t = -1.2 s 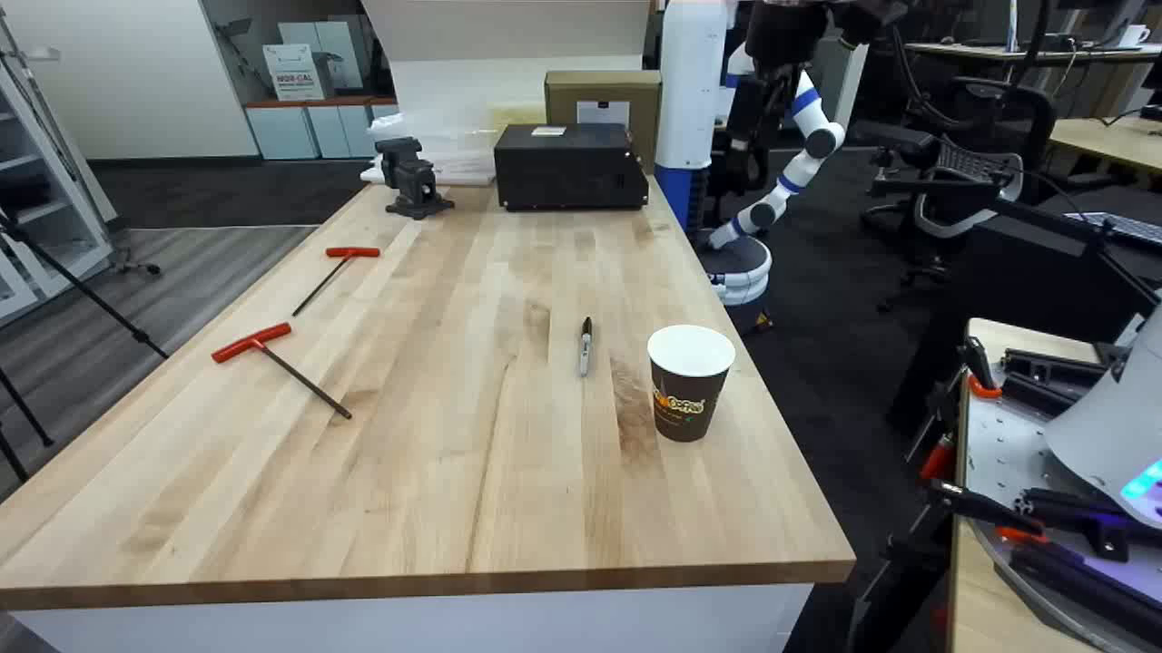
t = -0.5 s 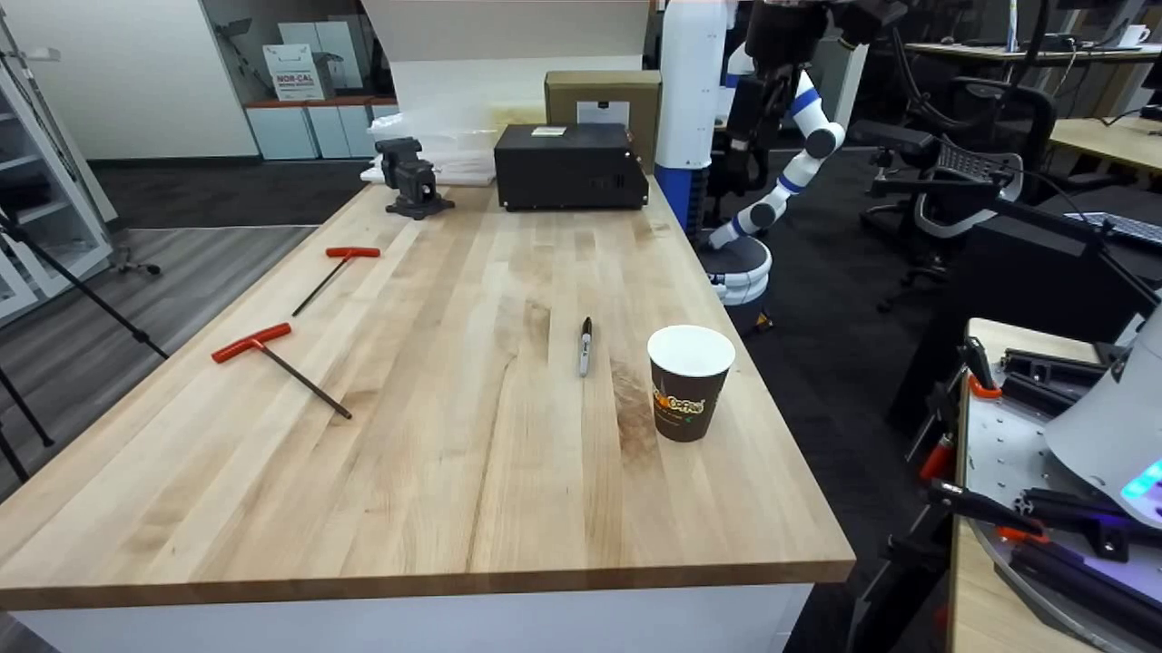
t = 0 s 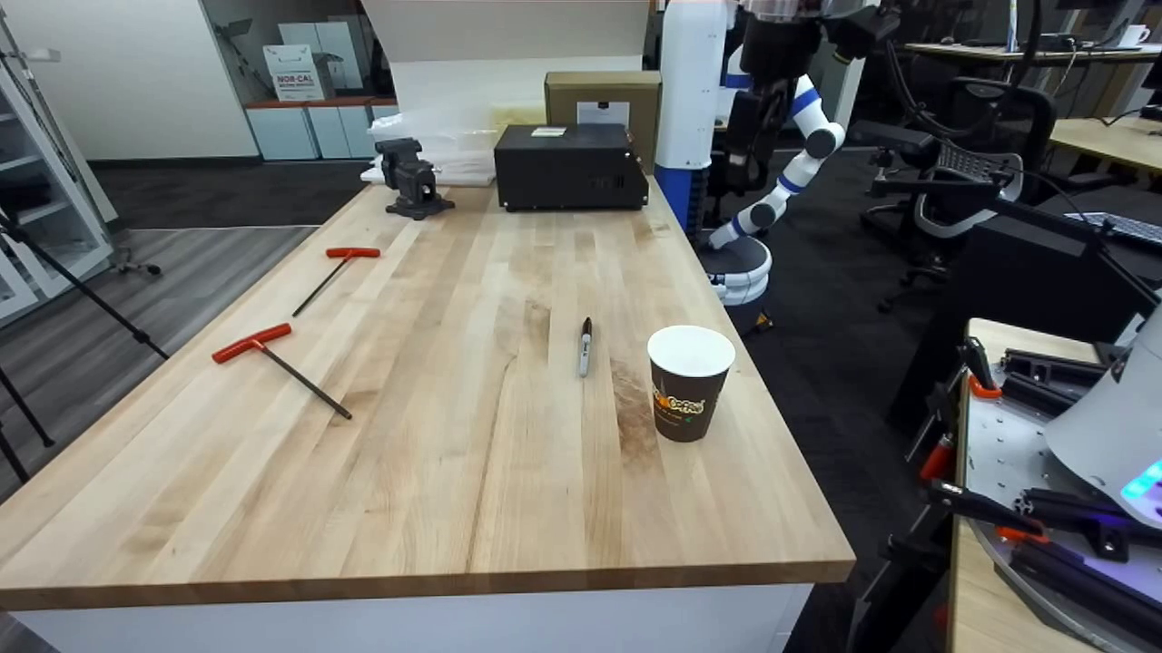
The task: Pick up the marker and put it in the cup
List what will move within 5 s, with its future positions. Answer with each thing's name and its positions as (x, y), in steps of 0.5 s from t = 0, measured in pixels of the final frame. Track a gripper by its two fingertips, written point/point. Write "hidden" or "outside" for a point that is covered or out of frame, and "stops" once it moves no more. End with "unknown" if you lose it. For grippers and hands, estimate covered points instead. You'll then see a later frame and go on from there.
grey marker with black cap: (585, 346) (585, 346) (585, 346) (585, 346) (585, 346) (586, 346) (589, 346) (593, 346) (605, 342) (607, 321) (611, 295)
gripper: (760, 160)/(736, 181) (746, 208)/(714, 232) (694, 255)/(648, 276) (647, 272)/(594, 288) (628, 292)/(573, 305) (613, 314)/(568, 325) (606, 324)/(584, 330) (605, 328)/(588, 332) (600, 331)/(591, 333) (602, 310)/(594, 313) (590, 283)/(582, 287)

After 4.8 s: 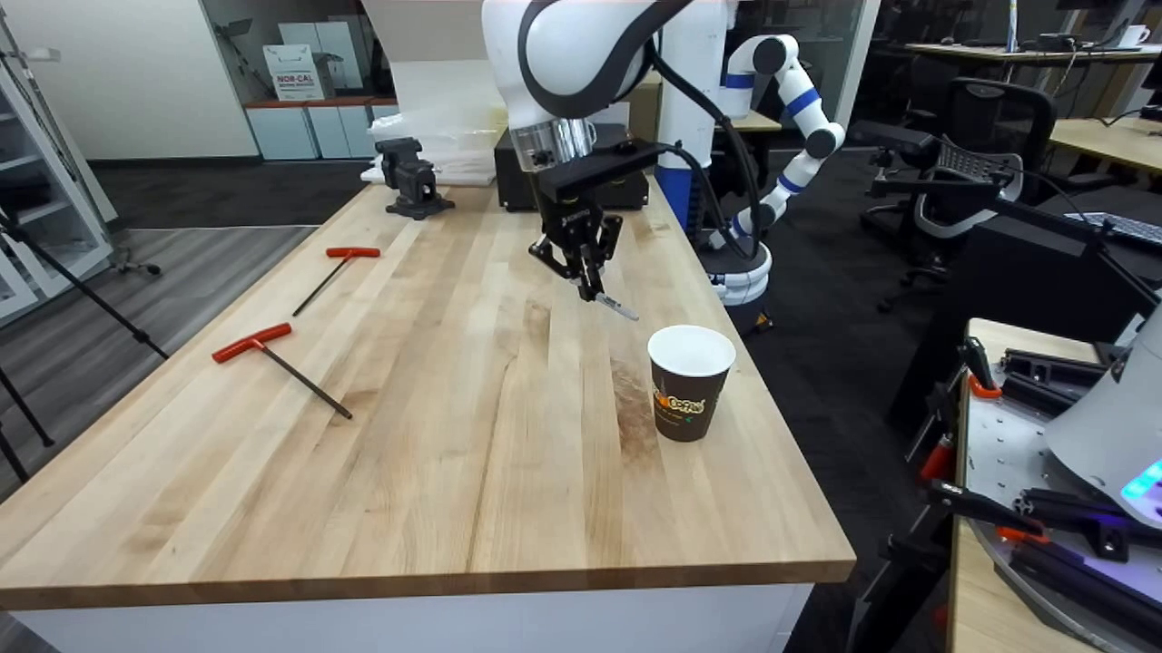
grey marker with black cap: (608, 301) (615, 287) (622, 272) (640, 275) (666, 290) (663, 303) (663, 311) (665, 318) (660, 327) (656, 335) (689, 358)
gripper: (598, 295)/(590, 299) (579, 259)/(571, 262) (586, 248)/(578, 252) (619, 263)/(611, 266) (634, 278)/(627, 283) (631, 287)/(624, 291) (633, 296)/(626, 300) (634, 297)/(628, 301) (636, 305)/(630, 308) (638, 307)/(631, 311) (676, 309)/(654, 329)

